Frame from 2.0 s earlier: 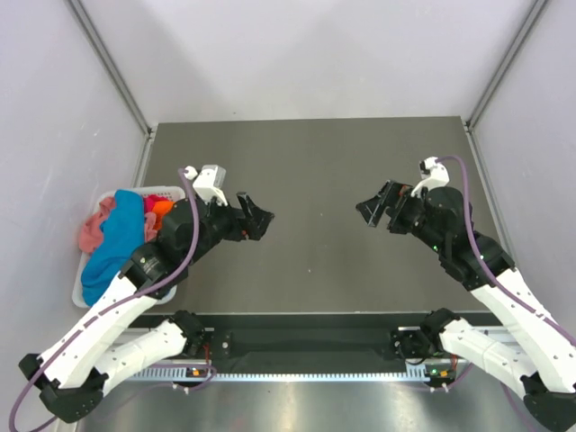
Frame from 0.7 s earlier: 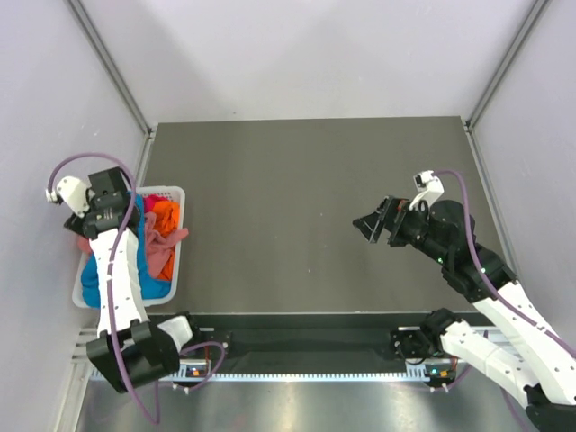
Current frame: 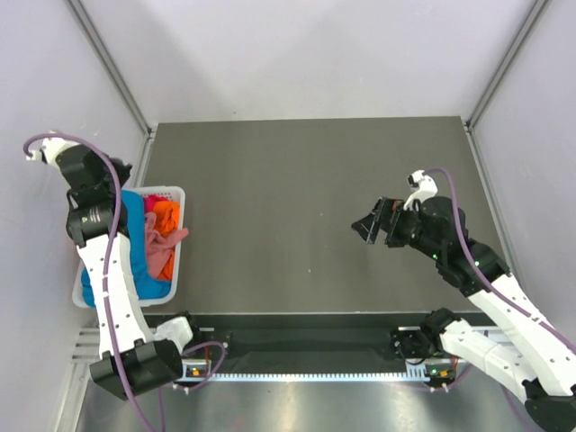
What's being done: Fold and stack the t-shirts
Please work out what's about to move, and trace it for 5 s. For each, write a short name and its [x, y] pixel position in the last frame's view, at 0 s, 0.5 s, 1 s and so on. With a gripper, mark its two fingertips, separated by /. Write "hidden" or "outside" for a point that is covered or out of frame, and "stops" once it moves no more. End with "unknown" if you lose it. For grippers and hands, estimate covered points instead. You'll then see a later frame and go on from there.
blue t-shirt: [121, 250] [121, 250] [120, 248] [129, 235] [216, 148] [310, 215] [318, 230] [318, 231] [331, 217] [351, 218] [350, 229]
robot's left gripper: [119, 161]/[119, 161] [119, 217]/[131, 201] [125, 235]/[129, 229] [108, 179]/[108, 179] [212, 76]/[212, 76] [297, 200]/[300, 199] [261, 233]/[278, 231] [269, 246]/[277, 245] [267, 188]/[267, 188] [247, 182]/[247, 182] [248, 191]/[248, 191]
robot's right gripper: [354, 223]/[381, 224] [349, 222]/[375, 222] [347, 222]/[373, 222] [345, 222]/[372, 223] [346, 222]/[372, 223] [362, 222]/[391, 227] [359, 240]/[382, 249] [352, 242]/[367, 247] [384, 194]/[384, 194] [432, 181]/[432, 181] [399, 163]/[399, 163]

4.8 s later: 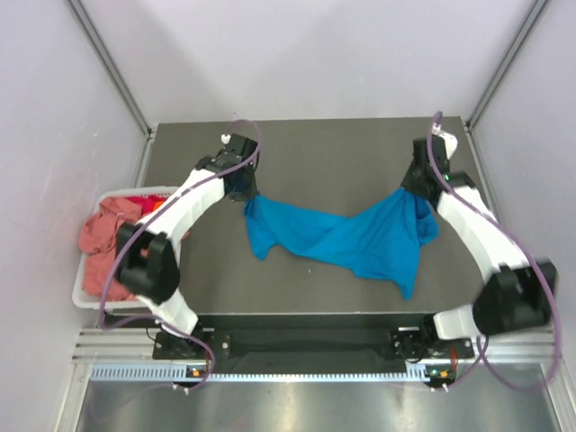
blue t-shirt: [356, 237] [344, 221] [337, 211] [337, 211] [337, 211] [337, 211] [338, 209] stops
robot's left gripper: [250, 198]/[250, 198] [247, 179]/[247, 179] [239, 195]/[249, 193] [254, 208]/[263, 207] [253, 211]/[262, 209] [251, 210]/[260, 209] [245, 209]/[255, 207] [238, 210]/[247, 207] [240, 203]/[247, 201] [245, 204]/[245, 204] [241, 186]/[241, 186]
robot's right gripper: [411, 183]/[411, 183] [399, 144]/[400, 144] [415, 194]/[424, 200] [426, 238]/[434, 246] [421, 241]/[428, 249] [420, 249]/[423, 253] [431, 234]/[431, 234] [448, 216]/[448, 216] [447, 215]/[447, 215] [445, 216]/[445, 216] [447, 212]/[447, 212]

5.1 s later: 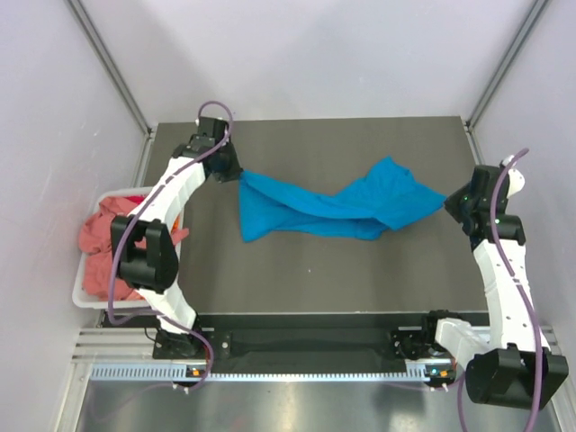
blue t-shirt: [339, 203] [335, 200] [357, 222] [357, 223] [356, 224] [356, 225] [356, 225] [356, 225] [355, 225] [351, 226] [349, 227]
robot's left gripper: [241, 177]/[241, 177] [242, 174]/[242, 174] [247, 227]/[247, 227] [247, 228]/[249, 228] [250, 227]/[252, 226] [251, 227]/[253, 226] [252, 228]/[255, 227] [253, 229]/[254, 228] [253, 228]/[253, 228] [253, 216]/[253, 216] [252, 224]/[253, 224]
robot's right gripper: [451, 201]/[451, 201] [477, 173]/[477, 173] [454, 221]/[454, 221] [451, 217]/[451, 217] [448, 218]/[448, 218] [447, 218]/[447, 218] stops

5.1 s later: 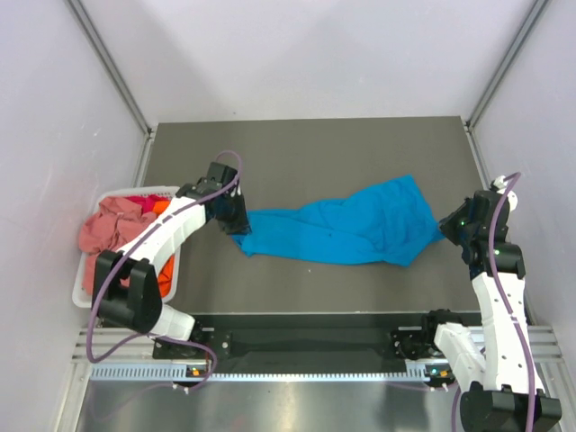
blue t-shirt: [349, 227] [349, 227] [349, 227] [349, 227] [344, 218] [346, 212] [353, 228] [362, 209] [381, 129] [344, 131] [215, 207]
robot's left gripper: [248, 233]/[251, 232] [240, 252]/[247, 250] [240, 251]/[248, 249] [246, 247]/[246, 247] [243, 211]/[243, 211] [233, 191]/[233, 191] [178, 146]/[178, 146] [242, 130]/[242, 130] [243, 71]/[243, 71] [199, 88]/[199, 88] [203, 132]/[203, 132]
robot's right gripper: [444, 221]/[444, 221] [443, 220]/[443, 220] [442, 221]/[442, 221] [441, 222]/[441, 222] [449, 211]/[449, 211] [497, 196]/[497, 196] outside [495, 94]/[495, 94] [529, 3]/[529, 3] outside [504, 108]/[505, 109]

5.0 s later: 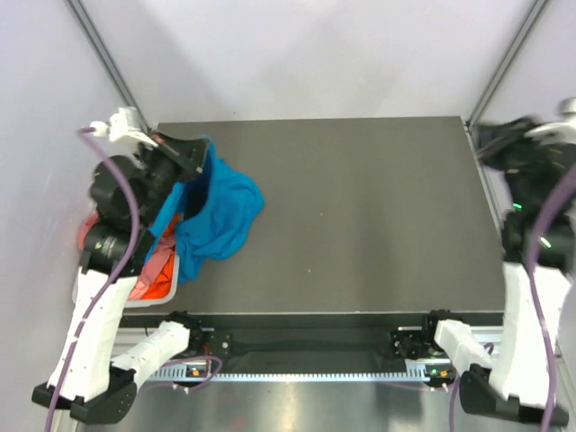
blue t-shirt: [205, 212] [207, 216] [207, 217] [208, 216] [233, 218] [285, 217] [311, 204] stops
robot's left gripper: [207, 137]/[207, 137] [201, 154]/[201, 154] [200, 155]/[200, 155] [195, 153]/[195, 153] [196, 155]/[196, 155] [221, 186]/[221, 186] [235, 186]/[235, 186] [240, 192]/[240, 192] stops
robot's right gripper: [480, 122]/[483, 123] [315, 208]/[326, 211] [241, 230]/[254, 233] [232, 240]/[242, 244] [308, 228]/[308, 228] [376, 200]/[376, 200] [401, 163]/[408, 165] [399, 227]/[408, 235] [384, 246]/[390, 256] [379, 245]/[383, 255] [376, 251]/[378, 256]

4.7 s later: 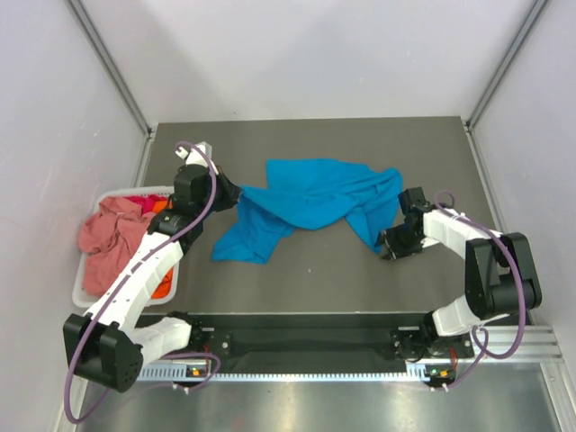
blue t-shirt: [311, 206] [311, 206] [311, 177] [358, 197] [373, 226] [322, 242] [317, 219] [318, 171] [328, 139] [329, 175] [301, 235]
robot's left gripper: [240, 189]/[240, 189] [240, 189]/[240, 189] [224, 123]/[224, 123] [189, 114]/[189, 114] [199, 113]/[199, 113] [227, 157]/[227, 157] [229, 140]/[229, 140] [216, 128]/[216, 128] [157, 65]/[157, 65] [132, 79]/[132, 79] [206, 131]/[206, 131]
robot's right gripper: [377, 247]/[381, 257] [383, 251]/[383, 251] [471, 132]/[471, 132] outside outside [408, 130]/[408, 130] [384, 109]/[384, 109] [409, 85]/[409, 85] [534, 41]/[534, 41] outside [427, 136]/[427, 136]

